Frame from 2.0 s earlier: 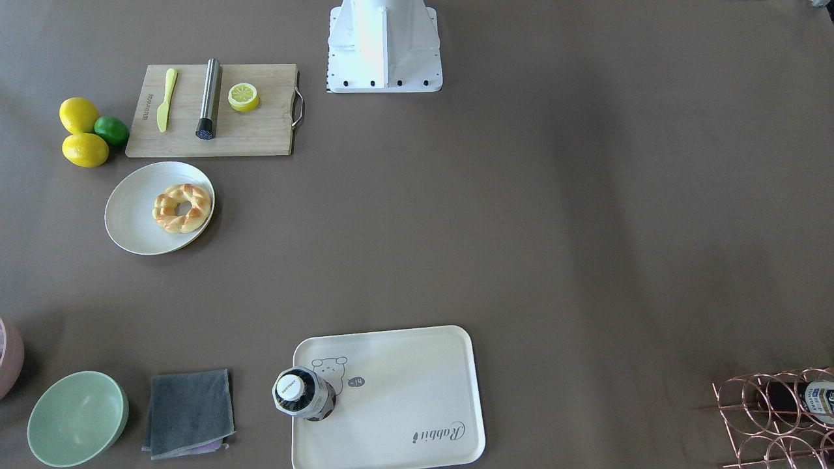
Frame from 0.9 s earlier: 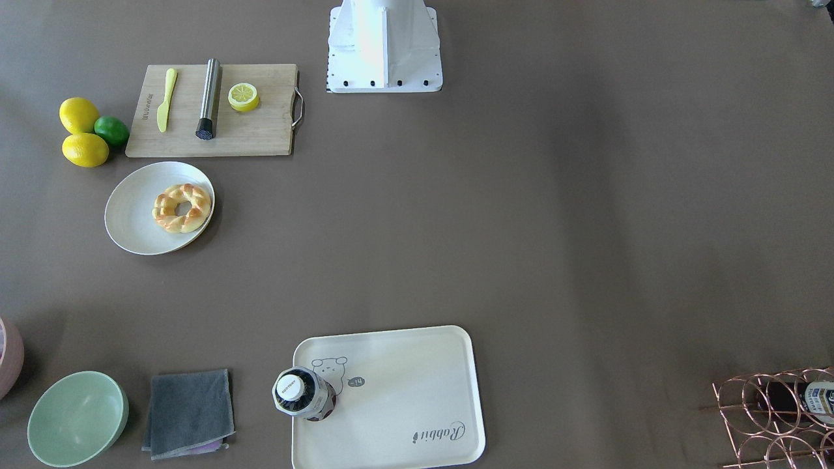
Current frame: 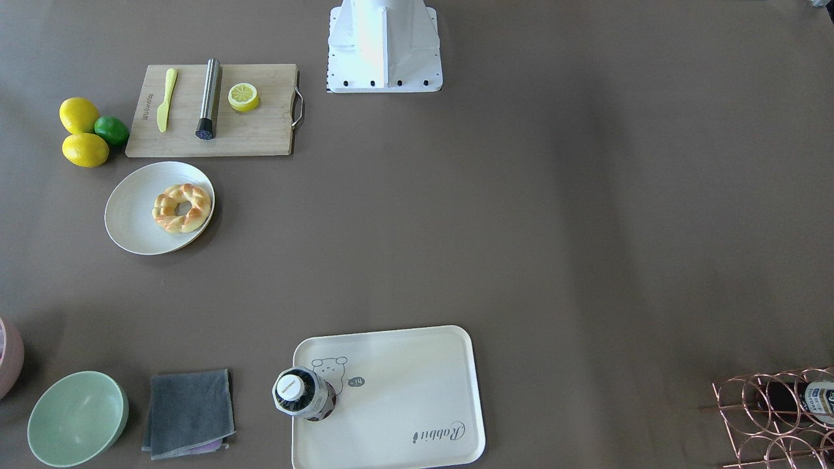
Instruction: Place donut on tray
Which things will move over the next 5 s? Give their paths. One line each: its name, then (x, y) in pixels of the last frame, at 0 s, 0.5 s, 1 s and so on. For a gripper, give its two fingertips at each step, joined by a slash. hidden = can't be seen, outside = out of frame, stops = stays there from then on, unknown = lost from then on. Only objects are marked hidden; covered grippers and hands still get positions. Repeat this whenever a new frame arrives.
white plate: (160, 208) (160, 208) (160, 208) (160, 208) (160, 208) (163, 208) (166, 207) (248, 209) (336, 211) (421, 200) (503, 177)
golden braided donut: (181, 208) (181, 208) (181, 208) (181, 208) (181, 208) (184, 208) (189, 207) (268, 210) (354, 213) (437, 204) (518, 183)
robot's left gripper: outside outside outside outside outside outside outside outside outside/(833, 180) (826, 194)/(783, 182) (762, 193)/(724, 181)
robot's right gripper: outside outside outside (83, 227)/(35, 235) (117, 209)/(81, 216) (125, 211)/(103, 216) (125, 213)/(123, 213) (165, 223)/(163, 224) (264, 227)/(262, 228) (392, 181)/(389, 182) (489, 148)/(487, 148)

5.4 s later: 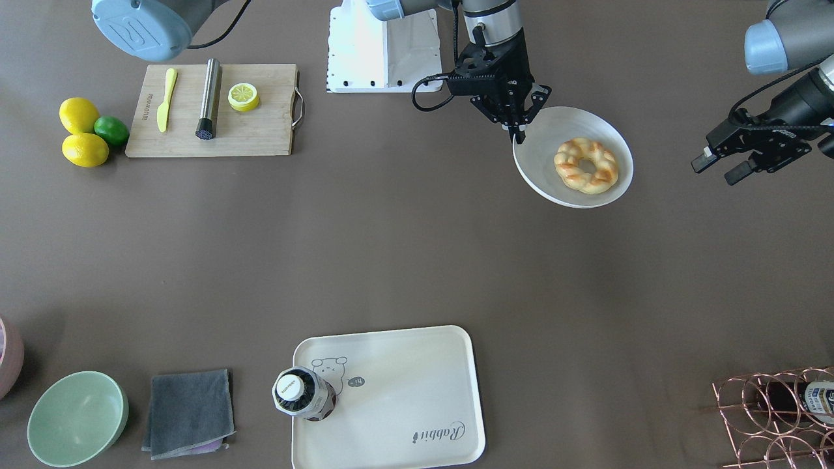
white plate: (573, 158) (587, 156) (600, 155) (606, 153) (607, 152) (603, 158) (594, 173) (580, 196) (527, 276) (474, 351) (436, 394)
golden braided donut: (586, 165) (601, 165) (615, 164) (620, 161) (621, 160) (617, 167) (607, 180) (592, 200) (541, 274) (490, 344) (452, 387)
robot's left gripper: (727, 181)/(694, 169) (695, 167)/(677, 159) (677, 159)/(660, 151) (671, 158)/(655, 151) (667, 158)/(656, 152) (662, 155)/(661, 155) (663, 160)/(662, 159) (633, 191)/(632, 191) (575, 253)/(574, 253) (525, 313)/(524, 314) (478, 352)/(477, 353)
robot's right gripper: (520, 141)/(518, 141) (544, 138)/(542, 138) (547, 138)/(545, 138) (550, 135)/(548, 135) (552, 134)/(549, 134) (552, 134)/(549, 133) (567, 126)/(537, 128) (525, 140)/(472, 144) (384, 211)/(331, 213) (213, 261)/(156, 269) (56, 260)/outside

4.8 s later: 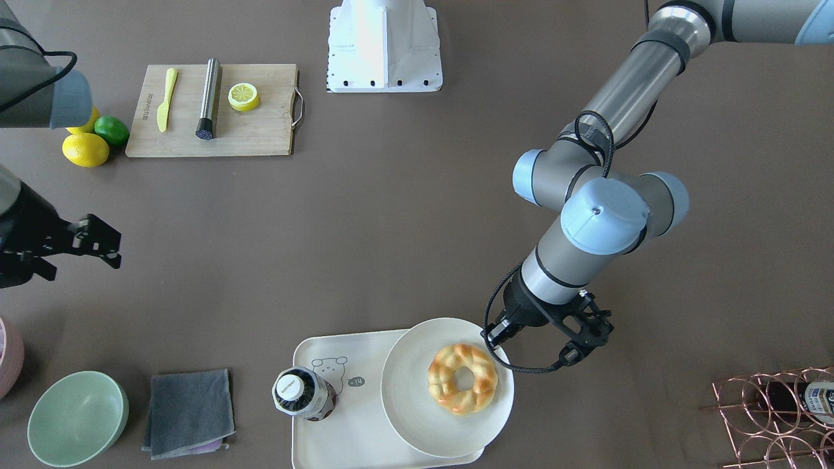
white plate: (447, 387) (424, 402) stops
golden braided donut: (463, 379) (439, 395) stops
robot's left gripper: (498, 339)/(497, 339) (470, 359)/(469, 360) (477, 348)/(445, 363) (553, 277)/(505, 287) (698, 222)/(650, 227) outside/(791, 189) outside outside outside stops
robot's right gripper: (127, 265)/(67, 276) outside outside outside outside outside stops

